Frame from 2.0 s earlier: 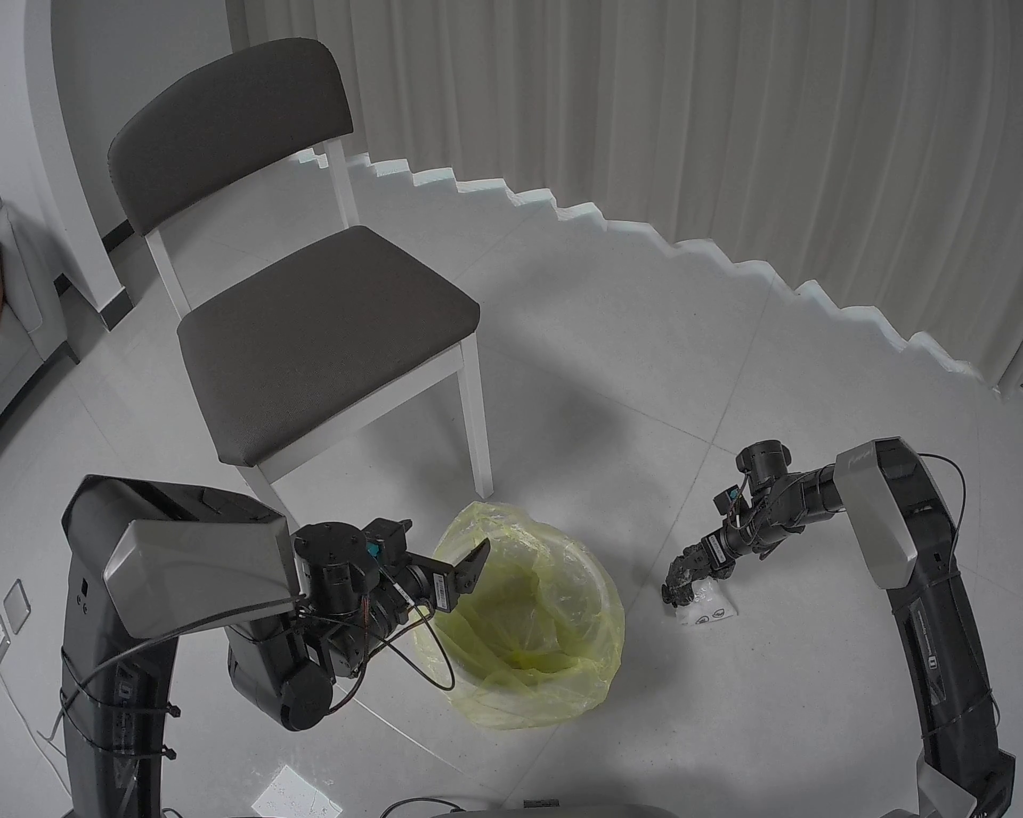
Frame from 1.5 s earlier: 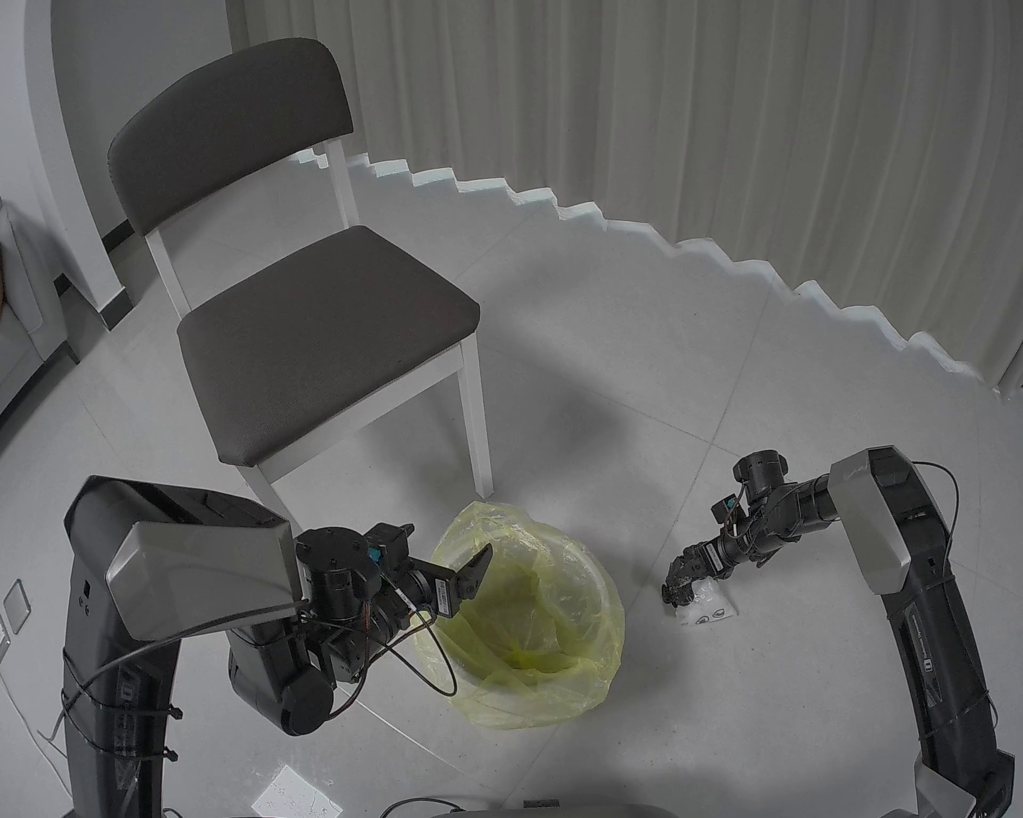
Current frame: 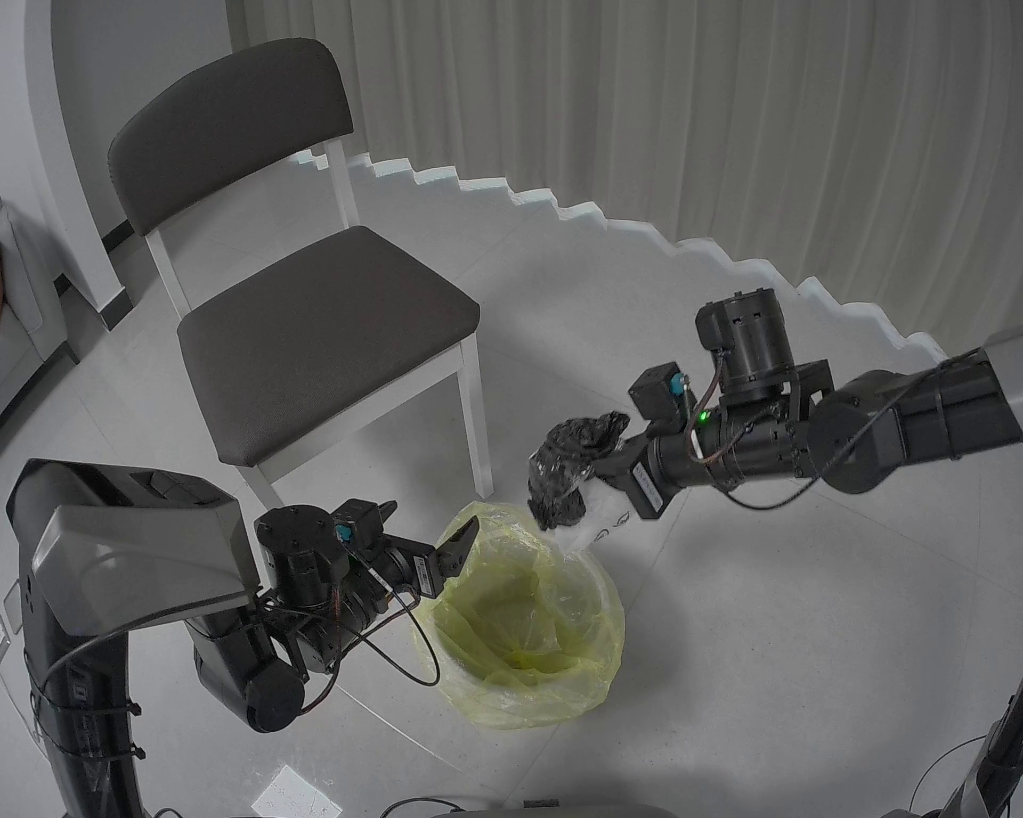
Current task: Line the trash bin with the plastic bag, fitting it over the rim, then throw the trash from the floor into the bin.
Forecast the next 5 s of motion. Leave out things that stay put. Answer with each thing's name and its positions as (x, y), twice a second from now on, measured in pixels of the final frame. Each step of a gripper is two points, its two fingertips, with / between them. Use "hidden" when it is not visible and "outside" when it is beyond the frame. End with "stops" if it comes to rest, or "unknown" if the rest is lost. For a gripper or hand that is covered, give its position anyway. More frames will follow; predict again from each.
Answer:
crumpled black plastic: (567, 465) (546, 582) (546, 640) (521, 585) (477, 574) (462, 600) (502, 583) (506, 580) (488, 598) (484, 623) (484, 623)
white printed wrapper: (591, 513) (574, 625) (576, 674) (553, 623) (506, 613) (487, 637) (524, 620) (528, 617) (519, 629) (527, 642) (527, 642)
robot's left gripper: (398, 509)/(475, 527) (393, 490)/(472, 506) (390, 486)/(469, 501) (388, 482)/(466, 496) (387, 480)/(466, 494) (382, 481)/(461, 494) (382, 483)/(461, 494) (382, 483)/(461, 495) (382, 485)/(460, 497) (374, 481)/(453, 493) (319, 501)/(394, 513)
robot's right gripper: (597, 465)/(600, 462) (573, 591)/(576, 587) (574, 654)/(576, 650) (553, 572)/(556, 568) (492, 568)/(495, 565) (478, 607)/(480, 604) (524, 582)/(526, 579) (521, 582)/(524, 579) (493, 607)/(527, 565) (502, 597)/(551, 540) (575, 543)/(632, 486)

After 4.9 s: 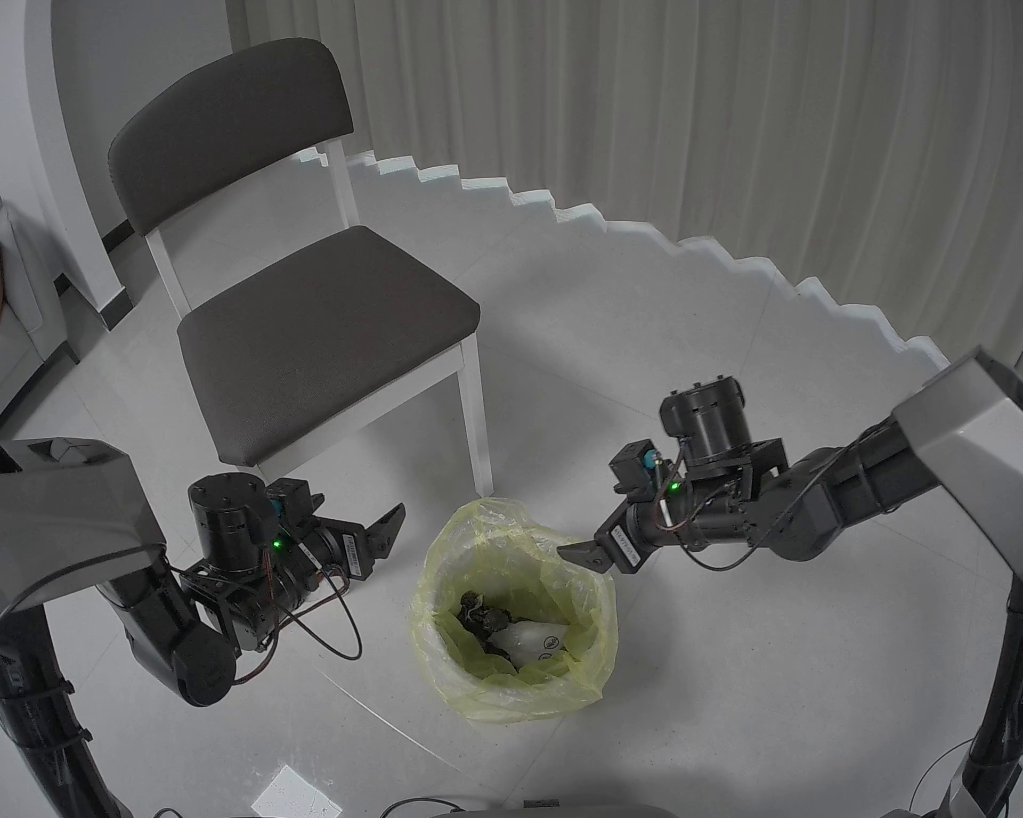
yellow plastic bag: (515, 612) (515, 612) (514, 621) (513, 636) (514, 641) stops
crumpled black plastic: (484, 623) (484, 623) (483, 631) (481, 644) stops
white printed wrapper: (527, 642) (527, 642) (527, 651) (528, 665) stops
robot's left gripper: (326, 502)/(402, 515) (335, 496)/(403, 504) (350, 471)/(416, 482) (377, 524)/(442, 540) (407, 530)/(467, 544) (443, 543)/(492, 555) (458, 546)/(461, 546) (437, 543)/(440, 543) (462, 549)/(464, 550) (469, 548)/(479, 550) (423, 551)/(482, 561)
robot's right gripper: (562, 552)/(618, 496) (602, 518)/(663, 461) (608, 512)/(670, 456) (606, 522)/(668, 463) (608, 527)/(670, 468) (610, 531)/(671, 473) (613, 531)/(674, 474) (614, 530)/(674, 474) (612, 529)/(671, 474) (613, 524)/(672, 470) (621, 520)/(680, 467)

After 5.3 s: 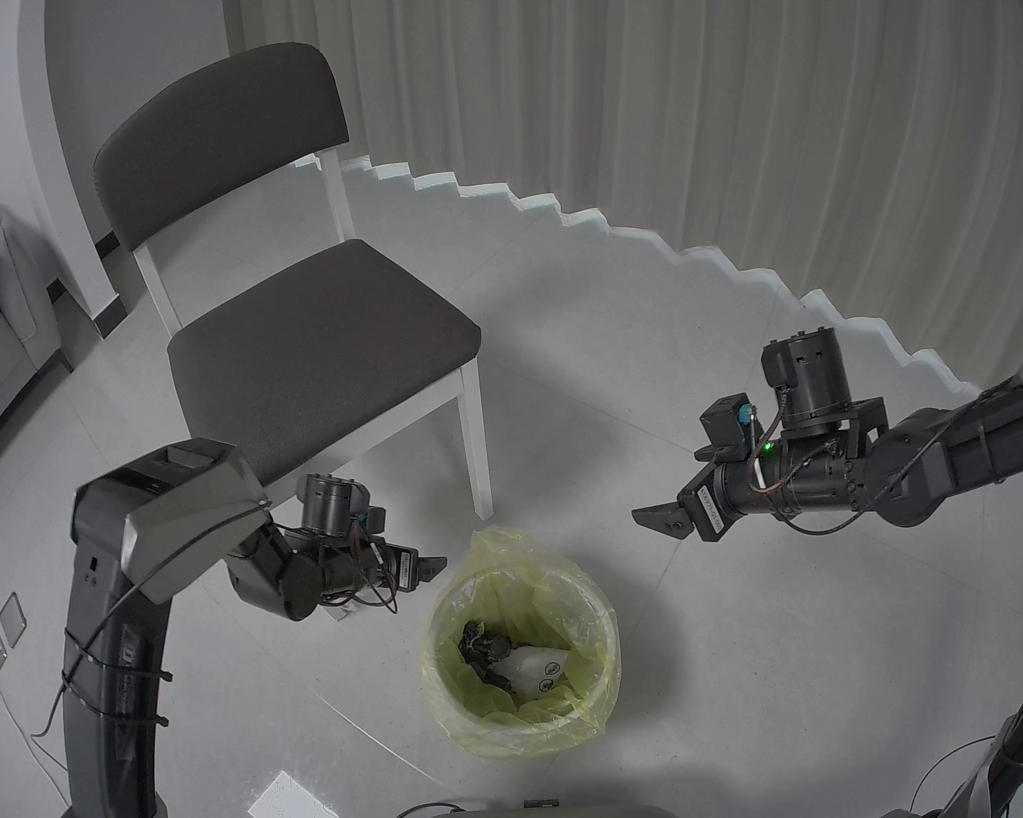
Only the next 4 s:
robot's left gripper: (385, 552)/(445, 566) (333, 490)/(405, 510) (167, 402)/(240, 414) (15, 484)/(62, 512) (8, 617)/(71, 664) (60, 681)/(135, 720) (65, 681)/(142, 735) (52, 684)/(126, 723) (54, 685)/(129, 725)
robot's right gripper: (638, 517)/(699, 462) (735, 493)/(800, 449) (913, 474)/(966, 460) (1013, 604)/outside (980, 669)/outside (969, 682)/outside (976, 674)/outside (959, 692)/(1016, 652) (971, 679)/outside

